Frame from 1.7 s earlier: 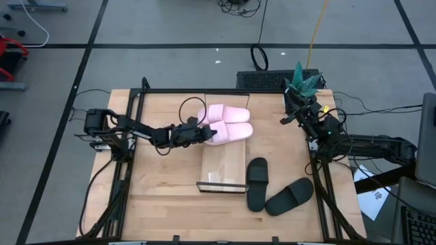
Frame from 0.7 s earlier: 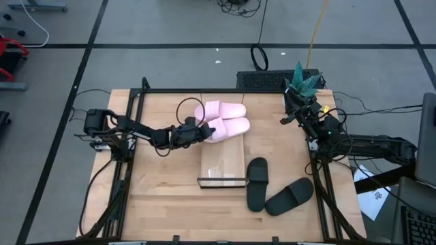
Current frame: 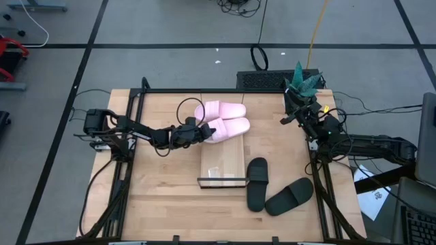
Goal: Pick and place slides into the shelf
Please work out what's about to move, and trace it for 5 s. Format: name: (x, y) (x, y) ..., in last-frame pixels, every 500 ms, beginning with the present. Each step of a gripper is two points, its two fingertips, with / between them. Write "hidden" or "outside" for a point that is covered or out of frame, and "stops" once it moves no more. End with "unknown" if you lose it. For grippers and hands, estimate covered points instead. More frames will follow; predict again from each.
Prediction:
robot's left gripper: (216, 130)/(216, 130) (216, 130)/(216, 130) (215, 131)/(217, 130) (208, 129)/(210, 128) (206, 126)/(209, 125) (206, 125)/(209, 124) (205, 125)/(208, 125) (206, 125)/(209, 125) (205, 126)/(209, 125) (204, 124)/(210, 123) (190, 122)/(196, 122)
robot's right gripper: (286, 93)/(289, 90) (286, 93)/(289, 90) (286, 93)/(289, 90) (286, 93)/(289, 90) (285, 93)/(289, 91) (285, 93)/(289, 91) (285, 93)/(289, 91) (285, 93)/(289, 91) (285, 93)/(289, 91) (285, 93)/(289, 91) (271, 116)/(271, 112)

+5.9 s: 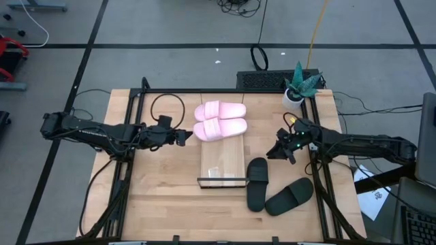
robot's left gripper: (186, 131)/(193, 132) (186, 131)/(193, 132) (185, 132)/(192, 134) (185, 136)/(192, 139) (185, 142)/(192, 145) (188, 143)/(193, 146) (196, 138)/(198, 142) (195, 139)/(198, 144) (193, 141)/(197, 146) stops
robot's right gripper: (267, 157)/(266, 155) (269, 161)/(268, 160) (269, 163)/(267, 163) (270, 167)/(267, 165) (264, 171)/(263, 166) (264, 164)/(264, 159) (261, 149)/(262, 145) (259, 161)/(260, 157) (262, 184)/(263, 180) (263, 187)/(264, 183) (269, 194)/(271, 191)

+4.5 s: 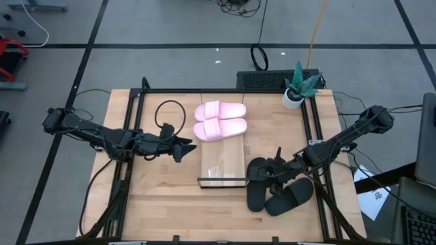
robot's left gripper: (193, 141)/(197, 146) (192, 142)/(196, 147) (191, 142)/(196, 147) (191, 142)/(195, 148) (191, 142)/(195, 147) (191, 142)/(195, 147) (192, 149)/(195, 157) (192, 151)/(195, 158) stops
robot's right gripper: (263, 187)/(264, 183) (269, 194)/(271, 191) (268, 186)/(270, 182) (269, 190)/(272, 188) (271, 193)/(274, 191) (267, 195)/(268, 194) (261, 198)/(260, 196) (253, 204)/(254, 200) (242, 219)/(244, 215) (247, 200)/(249, 196) (250, 174)/(252, 172)

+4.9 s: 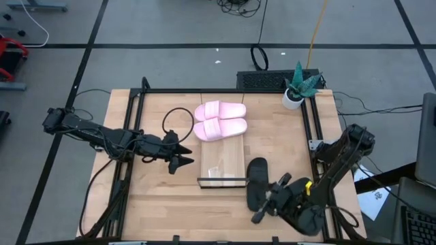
robot's right gripper: (249, 180)/(252, 177) (245, 182)/(246, 179) (258, 165)/(260, 162) (256, 185)/(258, 180) (257, 178)/(258, 173) (236, 129)/(237, 126) (250, 149)/(250, 146) (263, 175)/(263, 172) (261, 188)/(261, 185) (258, 193)/(259, 186) (258, 191)/(260, 182)

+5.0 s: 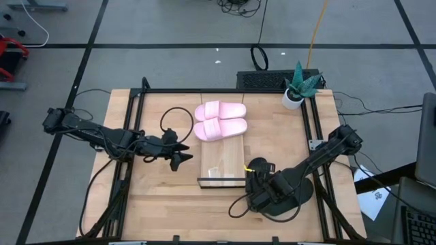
black slide: (257, 184) (257, 184) (257, 184) (259, 183) (265, 183) (266, 172) (262, 155) (253, 151) (242, 152) (232, 152) (228, 156)
robot's left gripper: (189, 149)/(193, 156) (189, 149)/(193, 156) (189, 149)/(193, 156) (189, 149)/(193, 156) (189, 149)/(193, 157) (190, 149)/(193, 157) (188, 153)/(186, 158) (188, 142)/(185, 141) (189, 135)/(185, 134) (189, 127)/(186, 126) (189, 123)/(186, 122)
robot's right gripper: (258, 191)/(260, 182) (262, 186)/(265, 178) (263, 181)/(265, 174) (268, 177)/(269, 174) (273, 172)/(274, 171) (281, 161)/(281, 161) (268, 140)/(268, 140) (237, 126)/(237, 125) (225, 137)/(225, 137) (222, 140)/(222, 140) (223, 145)/(223, 145)

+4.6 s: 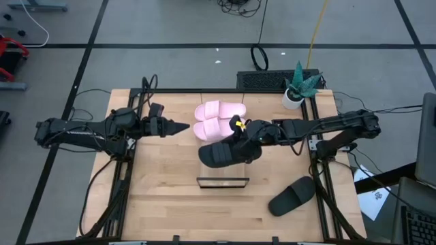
black slide: (230, 152) (227, 157) (225, 159) (223, 161) (222, 164) (220, 168) (220, 171) stops
robot's right gripper: (222, 141)/(222, 141) (223, 146)/(223, 146) (217, 147)/(217, 147) (216, 146)/(216, 146) (215, 150)/(215, 150) (214, 154)/(214, 154) (214, 159)/(214, 159) stops

